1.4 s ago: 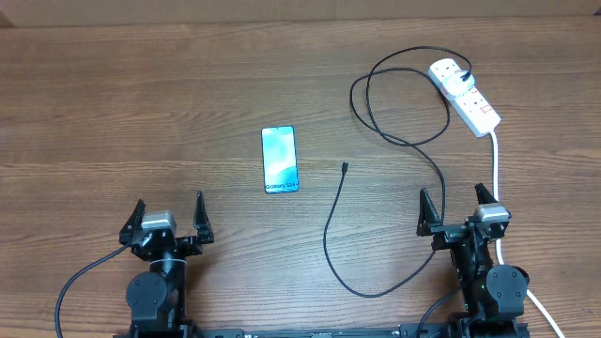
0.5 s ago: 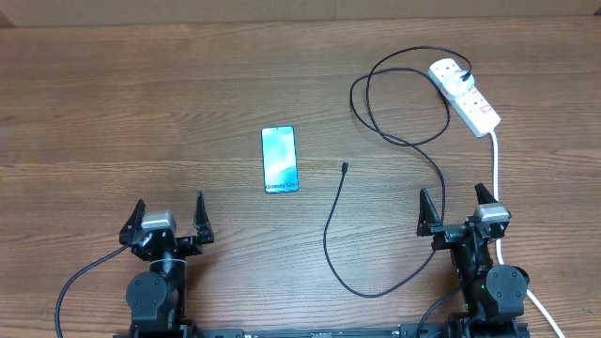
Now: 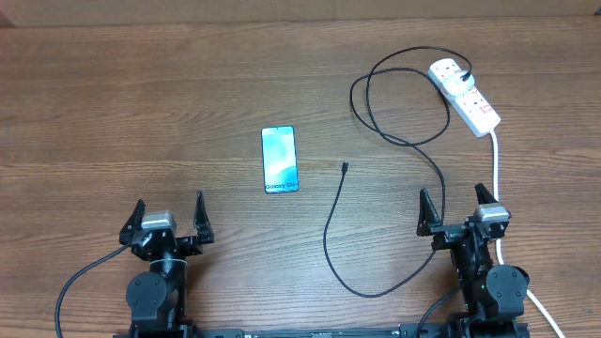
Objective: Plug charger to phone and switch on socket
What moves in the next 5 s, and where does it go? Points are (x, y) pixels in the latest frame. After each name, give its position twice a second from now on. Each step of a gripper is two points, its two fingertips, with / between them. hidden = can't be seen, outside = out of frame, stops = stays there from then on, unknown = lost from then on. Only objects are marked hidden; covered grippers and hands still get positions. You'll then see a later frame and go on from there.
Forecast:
robot's left gripper: (145, 202)/(196, 196) (145, 202)/(196, 196) (145, 202)/(196, 196) (145, 202)/(196, 196) (145, 202)/(197, 196) (194, 190)/(231, 201) (150, 180)/(197, 203) (142, 150)/(198, 148) (171, 140)/(224, 129) (195, 125)/(252, 115) (231, 128)/(284, 117)

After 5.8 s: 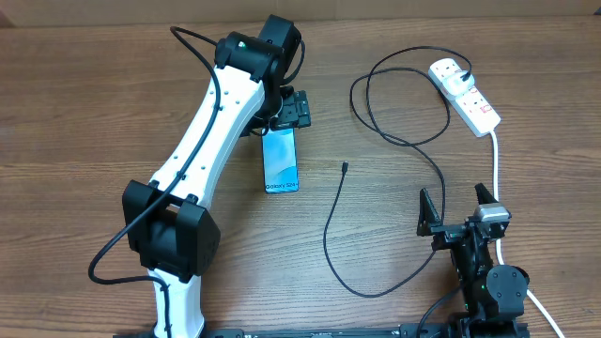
robot's left gripper: (250, 132)/(297, 124) (253, 133)/(300, 124) (258, 116)/(304, 107) (255, 120)/(300, 112) (254, 144)/(297, 141) (260, 151)/(302, 149) (253, 149)/(295, 145) (260, 150)/(302, 147) (257, 163)/(300, 161) (251, 174)/(296, 171) (260, 166)/(307, 163)

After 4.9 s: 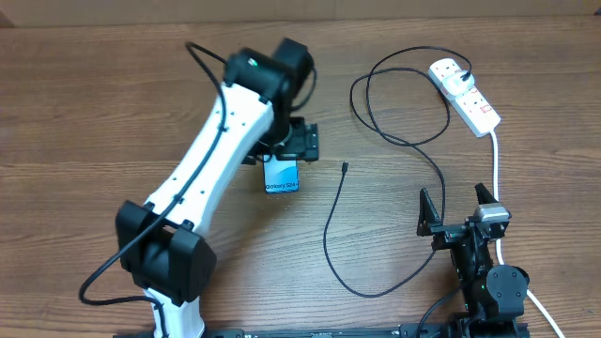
robot's left gripper: (256, 162)/(305, 159) (236, 158)/(279, 146) (256, 167)/(298, 162) (251, 164)/(292, 158) (257, 161)/(298, 156) (258, 161)/(299, 156) (257, 158)/(298, 154) (255, 157)/(296, 151) (259, 160)/(299, 155) stops

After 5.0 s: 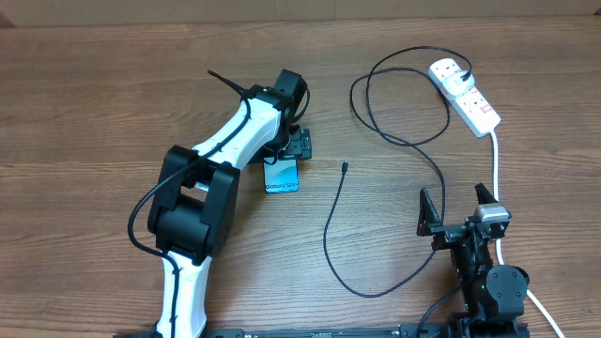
blue-screen smartphone: (280, 160) (280, 160) (280, 160) (279, 160) (278, 160) (277, 162) (278, 169) (294, 166) (301, 149) (299, 120) (297, 108)
robot's left gripper: (259, 160)/(299, 156) (258, 160)/(298, 157) (257, 162)/(296, 158) (258, 162)/(293, 158) (261, 162)/(290, 158) (259, 166)/(289, 162) (262, 173)/(291, 168) (279, 174)/(308, 164) (304, 150)/(320, 126) (300, 124)/(303, 93) (296, 122)/(297, 88)
robot's right gripper: (426, 191)/(476, 185) (426, 191)/(476, 185) (425, 191)/(476, 185) (425, 191)/(476, 185) (426, 191)/(476, 185) (425, 191)/(476, 185) (425, 191)/(476, 185) (425, 191)/(476, 185) (425, 191)/(476, 185) (425, 191)/(475, 185) (390, 232)/(428, 189)

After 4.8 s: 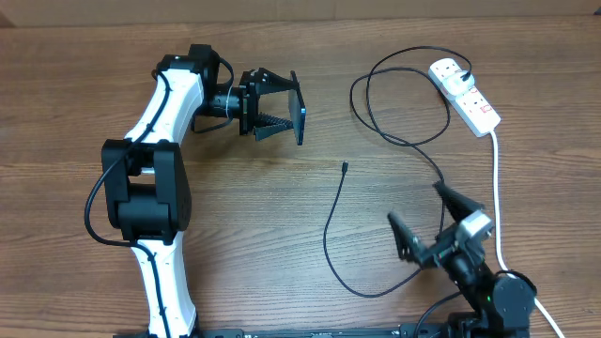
blue-screen smartphone: (298, 108) (297, 108) (297, 108) (297, 109) (300, 111) (304, 114) (308, 116) (308, 116) (307, 116) (311, 115) (324, 106)
robot's left gripper: (296, 122)/(298, 89) (296, 122)/(297, 88) (296, 122)/(297, 88) (295, 123)/(298, 90) (297, 124)/(300, 91) (302, 130)/(309, 98) (310, 131)/(317, 99) (310, 131)/(318, 99) (310, 131)/(318, 99) (310, 130)/(318, 98) (308, 124)/(317, 92)
robot's right gripper: (394, 212)/(437, 184) (392, 216)/(431, 178) (368, 180)/(380, 143) (334, 150)/(378, 137) (298, 138)/(337, 127) (298, 133)/(331, 131) (306, 131)/(331, 131) (318, 126)/(335, 127) (317, 126)/(330, 127) (323, 129)/(323, 129) (335, 121)/(335, 121)

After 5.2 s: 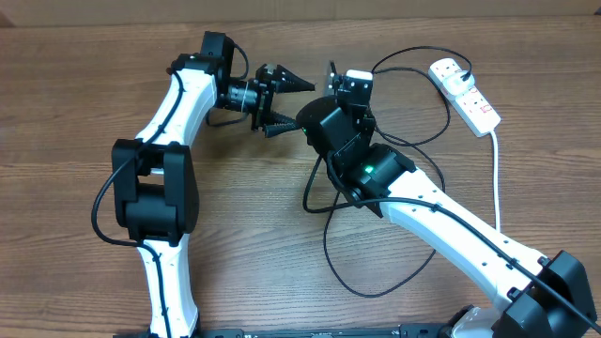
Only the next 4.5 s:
blue-screen smartphone: (331, 100) (333, 101) (325, 110) (319, 115) stops
robot's left gripper: (304, 123)/(313, 90) (305, 107)/(312, 76) (306, 106)/(312, 76) (307, 105)/(311, 77) (309, 101)/(312, 80) (309, 99)/(311, 81) stops
robot's right gripper: (337, 106)/(337, 106) (338, 107)/(338, 107) (326, 109)/(326, 109) (323, 111)/(323, 111) (321, 111)/(321, 111) (319, 108)/(319, 108) stops

